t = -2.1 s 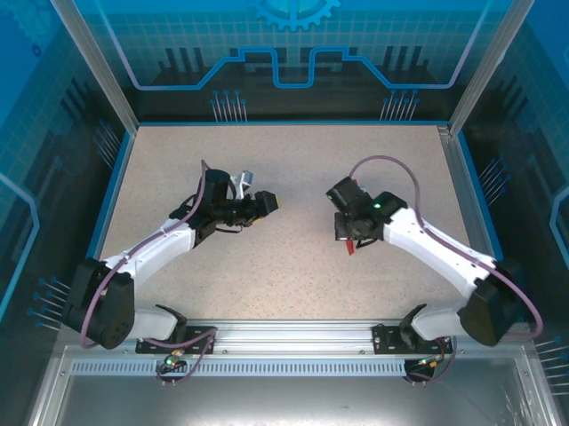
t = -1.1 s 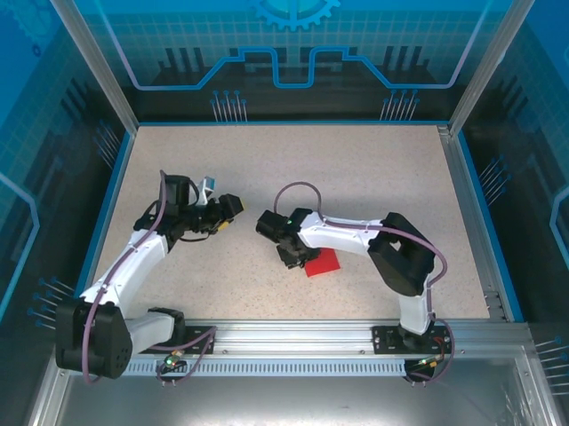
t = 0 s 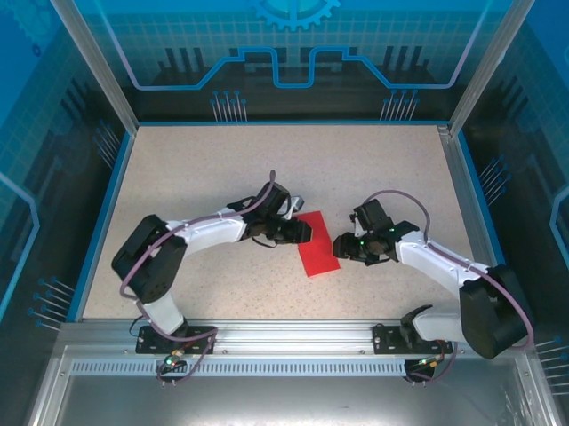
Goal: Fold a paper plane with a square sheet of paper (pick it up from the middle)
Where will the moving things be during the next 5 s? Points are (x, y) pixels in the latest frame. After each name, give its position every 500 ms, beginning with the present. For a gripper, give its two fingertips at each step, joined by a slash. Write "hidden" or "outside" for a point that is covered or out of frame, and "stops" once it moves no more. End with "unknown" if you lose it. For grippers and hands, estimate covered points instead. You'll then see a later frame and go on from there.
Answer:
robot's left gripper: (302, 239)/(310, 238) (309, 244)/(314, 245) (307, 245)/(311, 246) (308, 244)/(311, 245) (308, 244)/(312, 245) (308, 244)/(312, 245) (309, 242)/(314, 242) (298, 227)/(302, 227) (298, 233)/(300, 233) stops
robot's right gripper: (336, 251)/(350, 254) (335, 253)/(348, 257) (329, 255)/(341, 259) (327, 258)/(336, 261) (331, 257)/(335, 258) (330, 254)/(330, 254) (325, 252)/(325, 252) (326, 253)/(326, 253) (322, 250)/(322, 250) (312, 250)/(312, 250) (308, 248)/(308, 248)

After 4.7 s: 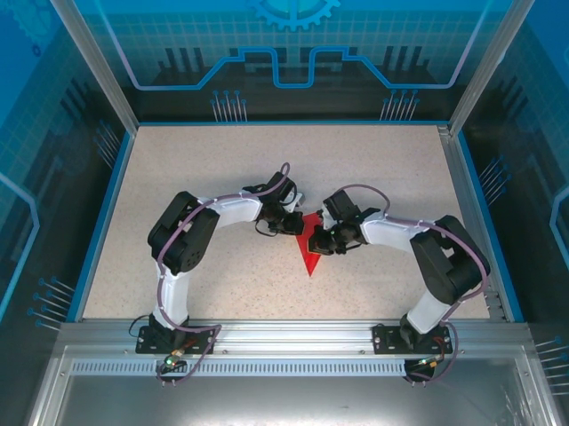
robot's left gripper: (299, 233)/(300, 233) (300, 233)/(301, 233) (301, 234)/(302, 234) (301, 233)/(303, 234) (301, 233)/(303, 234) (302, 233)/(303, 234) (302, 233)/(304, 234) (300, 233)/(302, 233) (295, 230)/(297, 230) (294, 238)/(297, 238) (303, 248)/(305, 248)

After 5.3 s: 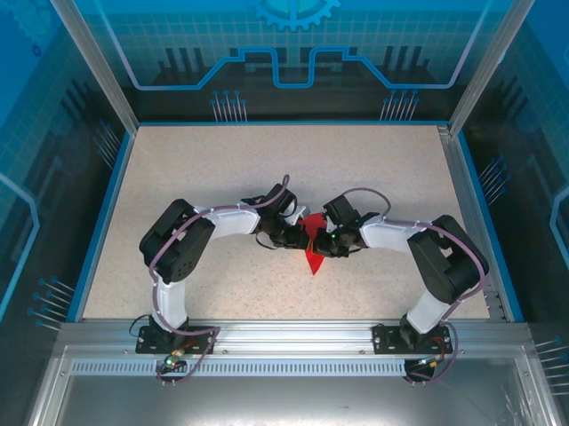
robot's left gripper: (306, 248)/(307, 248) (307, 249)/(308, 249) (308, 248)/(309, 248) (310, 248)/(311, 248) (311, 248)/(313, 248) (313, 248)/(314, 249) (313, 248)/(314, 249) (313, 248)/(314, 249) (318, 244)/(321, 245) (318, 257)/(320, 257) (318, 261)/(319, 262)
robot's right gripper: (316, 252)/(316, 252) (316, 253)/(316, 253) (316, 250)/(320, 251) (326, 243)/(330, 244) (327, 244)/(331, 245) (330, 246)/(333, 247) (332, 247)/(334, 248) (332, 247)/(333, 248) (328, 245)/(329, 245) stops

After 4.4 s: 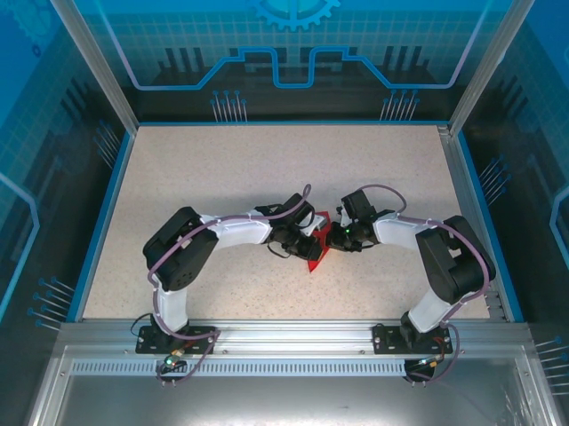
robot's left gripper: (317, 257)/(319, 258) (318, 260)/(320, 261) (318, 262)/(319, 262) (316, 265)/(318, 266) (314, 267)/(315, 268) (310, 272)/(311, 273) (306, 277)/(307, 278) (313, 266)/(314, 266) stops
robot's right gripper: (328, 245)/(329, 245) (328, 245)/(329, 245) (329, 245)/(329, 245) (329, 245)/(329, 245) (329, 246)/(329, 246) (329, 246)/(329, 246) (330, 246)/(330, 246) (330, 246)/(330, 246) (331, 246)/(331, 246) (336, 247)/(336, 247) (342, 241)/(343, 242)

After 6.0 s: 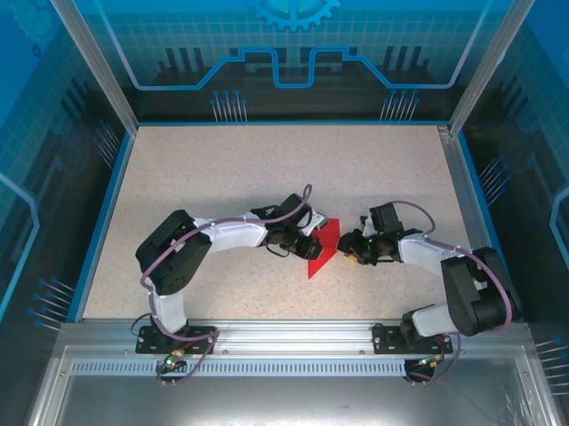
robot's right gripper: (338, 248)/(345, 253) (332, 247)/(339, 253) (329, 244)/(334, 248) (327, 246)/(328, 247) (329, 247)/(329, 247) (332, 250)/(332, 250) (331, 249)/(331, 249) (327, 248)/(330, 249) (327, 244)/(327, 245) (323, 245)/(323, 245) (320, 245)/(321, 245)

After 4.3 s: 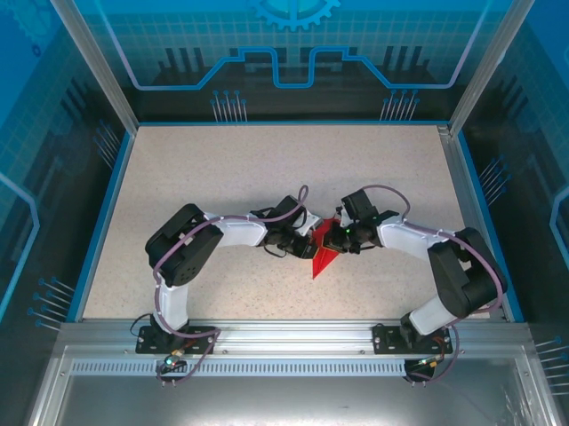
robot's right gripper: (325, 245)/(325, 245) (321, 244)/(322, 244) (320, 245)/(320, 245) (319, 246)/(320, 247) (319, 247)/(320, 247) (317, 246)/(318, 247) (316, 246)/(318, 247) (314, 242)/(320, 244) (322, 237)/(326, 239) (329, 232)/(336, 236) (321, 242)/(323, 243)

